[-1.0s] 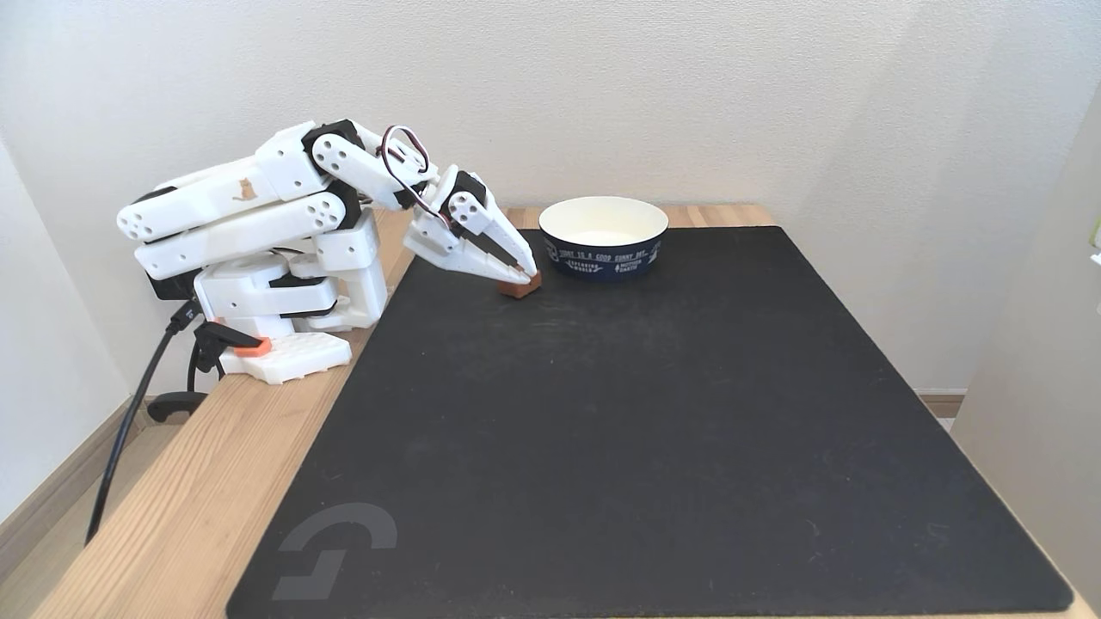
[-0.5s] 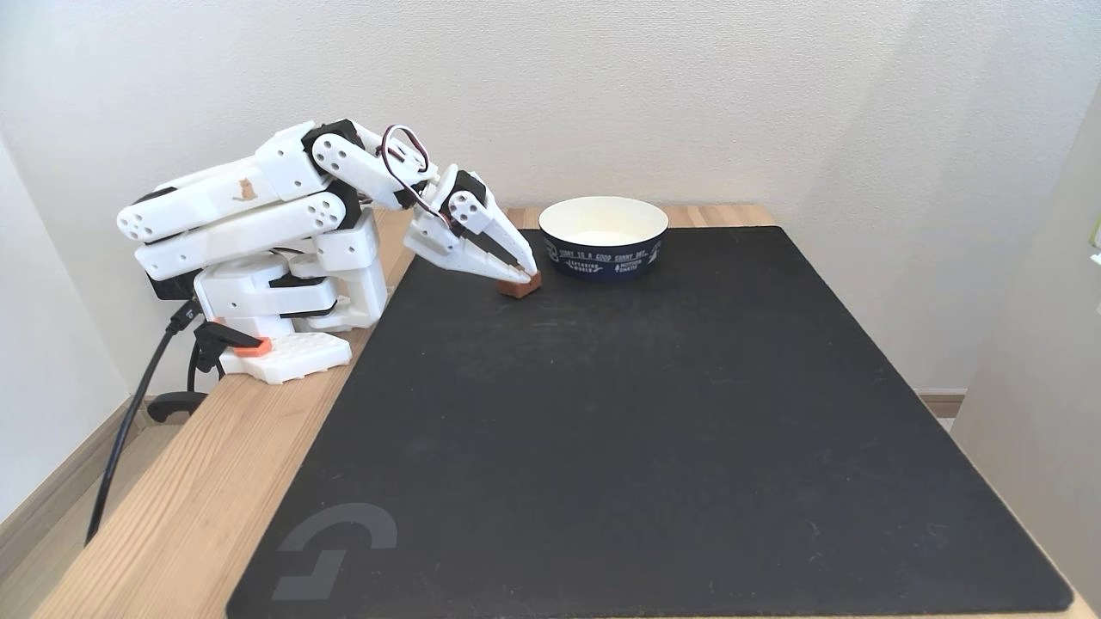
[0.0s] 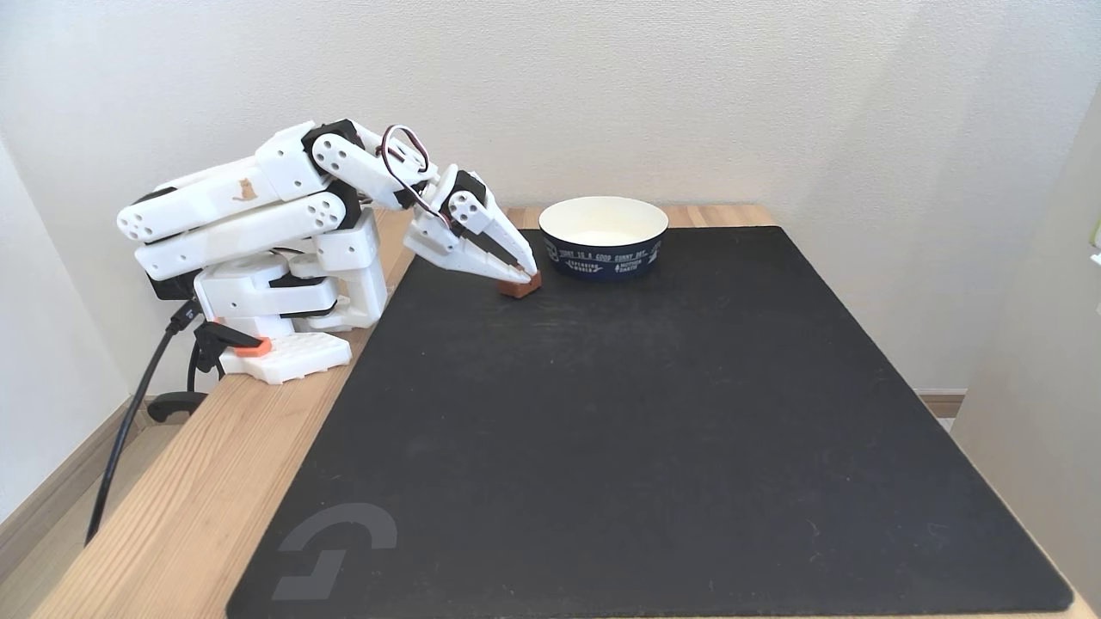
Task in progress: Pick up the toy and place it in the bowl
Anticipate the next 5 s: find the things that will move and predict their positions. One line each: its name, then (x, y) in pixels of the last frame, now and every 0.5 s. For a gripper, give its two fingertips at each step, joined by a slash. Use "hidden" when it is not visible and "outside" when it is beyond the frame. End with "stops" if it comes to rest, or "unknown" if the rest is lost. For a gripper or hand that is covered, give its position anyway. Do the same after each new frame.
white robot gripper: (528, 280)/(535, 273) (528, 280)/(556, 254) (525, 280)/(573, 212) (511, 287)/(573, 222) (482, 296)/(542, 244) (471, 295)/(526, 253) (486, 293)/(537, 251) (493, 306)/(544, 264) (491, 313)/(542, 272) (492, 315)/(544, 273) (521, 306)/(532, 299)

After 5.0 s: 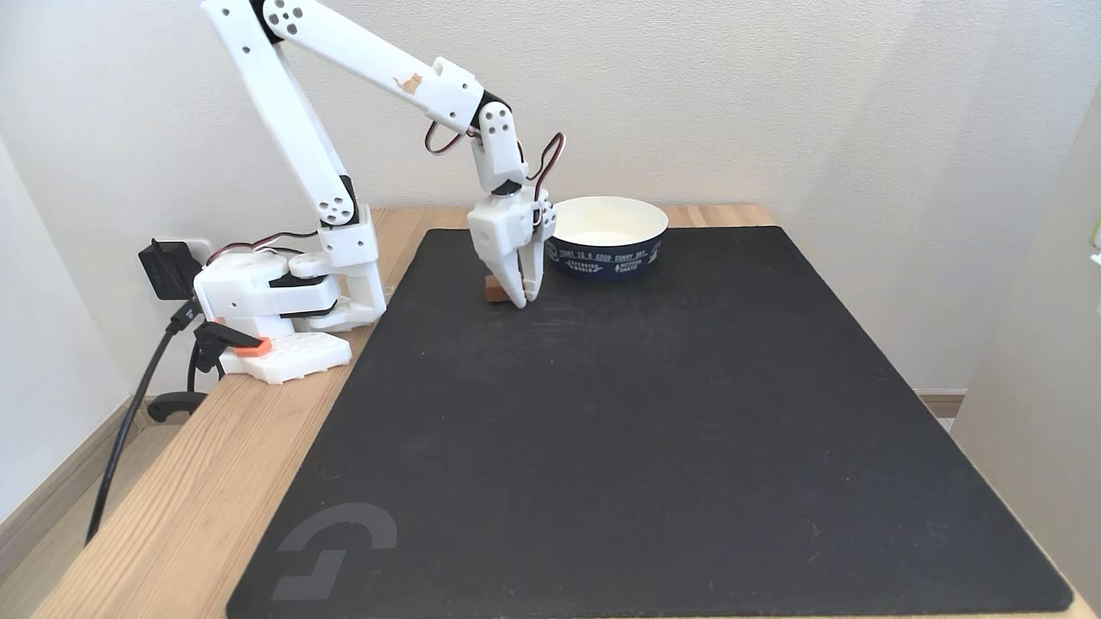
small brown block: (504, 289) (502, 289) (502, 289) (502, 288) (500, 286) (500, 284) (503, 287) (515, 289) (536, 291) stops
white robot gripper: (521, 306)/(532, 299) (530, 286)/(540, 279) (524, 261)/(533, 253) (492, 272)/(499, 265) (487, 274)/(494, 267) (480, 278)/(488, 271) (466, 290)/(474, 283) (481, 298)/(489, 290) (510, 278)/(518, 267) (541, 204)/(547, 192) (537, 275)/(547, 265)

